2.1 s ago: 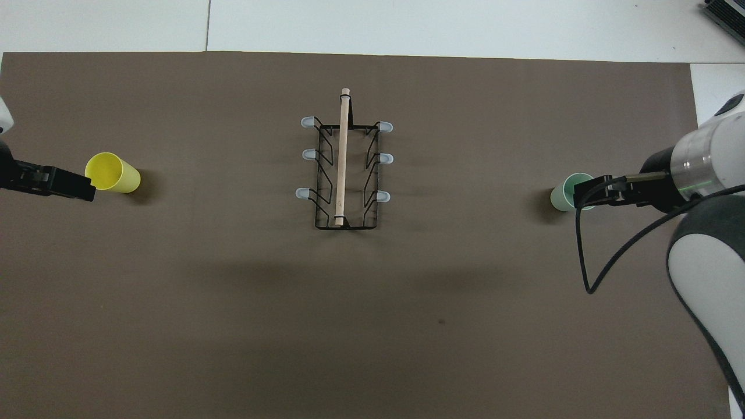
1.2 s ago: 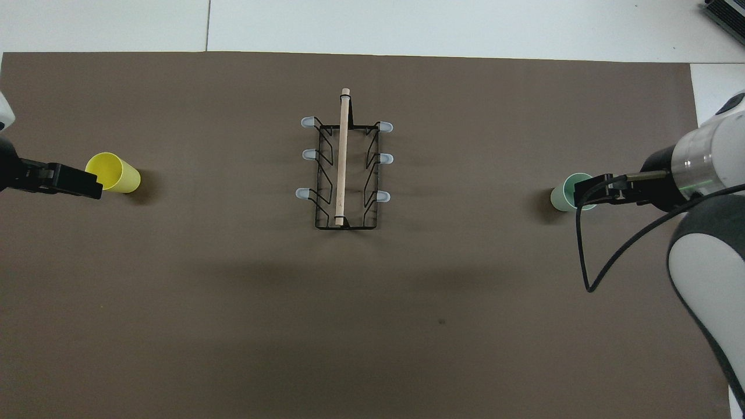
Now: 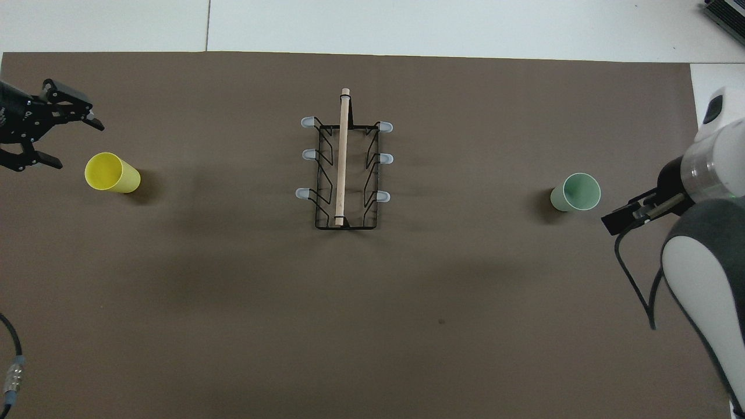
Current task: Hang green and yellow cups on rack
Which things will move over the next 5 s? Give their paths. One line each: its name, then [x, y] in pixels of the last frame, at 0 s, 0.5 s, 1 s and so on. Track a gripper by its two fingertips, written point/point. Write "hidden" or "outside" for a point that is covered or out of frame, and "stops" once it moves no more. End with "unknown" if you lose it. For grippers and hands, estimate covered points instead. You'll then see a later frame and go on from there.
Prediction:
yellow cup: [113, 173] [113, 173] [113, 173] [113, 173] [113, 173] [113, 173] [113, 173] [116, 167] [120, 150] [119, 122] [135, 118]
robot's left gripper: [98, 126]/[60, 162] [98, 114]/[76, 154] [76, 114]/[63, 156] [63, 132]/[59, 173] [79, 156]/[84, 196] [101, 165]/[113, 202] [110, 158]/[126, 193] [116, 152]/[132, 186] [129, 140]/[142, 164] [119, 109]/[128, 140] [131, 102]/[124, 133]
robot's right gripper: [665, 195]/[613, 223] [666, 188]/[630, 235] [599, 180]/[581, 228] [569, 167]/[564, 213] [542, 176]/[543, 218] [538, 173]/[546, 213] [546, 177]/[555, 216] [559, 179]/[568, 218] [565, 180]/[574, 218] [570, 179]/[581, 216] [575, 182]/[582, 209]

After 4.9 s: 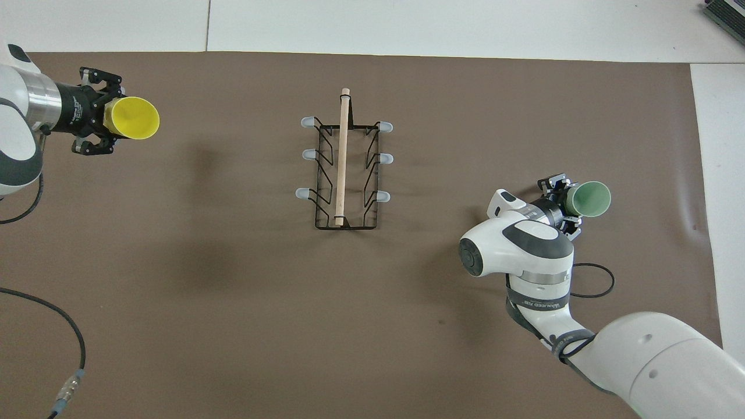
yellow cup: [132, 118] [147, 120] hidden [236, 168] [267, 179] [283, 186] [296, 190] [307, 195] stops
green cup: [588, 199] [588, 194] hidden [476, 205] [434, 196] [403, 169] [403, 154] [397, 154] [395, 154] [376, 188] [375, 197]
robot's left gripper: [131, 101]/[127, 133] [155, 101]/[139, 131] [205, 118]/[183, 146] [246, 143]/[224, 169] [278, 161]/[252, 182] [294, 167]/[267, 186] [304, 167]/[274, 187] [306, 158]/[265, 183] [273, 142]/[227, 162] [234, 141]/[183, 151] [173, 142]/[117, 142]
robot's right gripper: [575, 183]/[582, 209] [572, 179]/[576, 206] [545, 190]/[540, 219] [483, 187]/[468, 216] [436, 179]/[414, 206] [405, 152]/[380, 179] [400, 129]/[375, 159] [392, 132]/[368, 167] [392, 132]/[367, 167] [370, 164]/[348, 199] [370, 174]/[350, 206]

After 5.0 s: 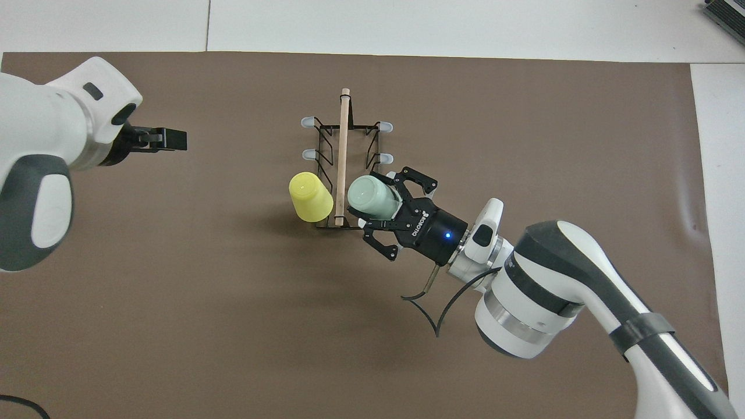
green cup: [375, 197] [383, 195] [382, 184] [375, 180] [373, 185] [375, 201] stops
robot's left gripper: [178, 142]/[123, 143] [124, 152]/[66, 149] [89, 165]/[29, 153] [78, 183]/[17, 172] [79, 190]/[19, 179] [79, 187]/[16, 181] [78, 192]/[14, 185] [77, 194]/[14, 188] stops
robot's right gripper: [368, 175]/[349, 207] [378, 173]/[360, 204] [378, 162]/[358, 192] [369, 157]/[350, 186] [368, 165]/[350, 193] [371, 182]/[353, 208] [378, 185]/[357, 216] [387, 183]/[361, 219] [394, 176]/[365, 215] [423, 152]/[400, 200] [468, 158]/[458, 212]

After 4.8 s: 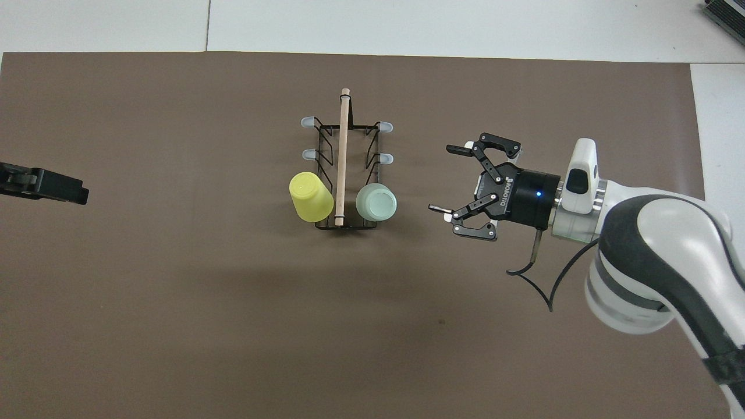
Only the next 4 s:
robot's left gripper: [81, 196]/[18, 189] [81, 196]/[18, 189] [81, 196]/[18, 189] [78, 195]/[14, 189] [74, 194]/[9, 186] [73, 198]/[8, 191] [68, 200]/[2, 194] stops
robot's right gripper: [447, 152]/[431, 205] [506, 175]/[505, 231] [571, 206]/[570, 259] [597, 220]/[574, 261] [616, 235]/[576, 260] [662, 224]/[615, 246] [658, 211]/[605, 228] [653, 207]/[600, 222] [654, 207]/[600, 220]

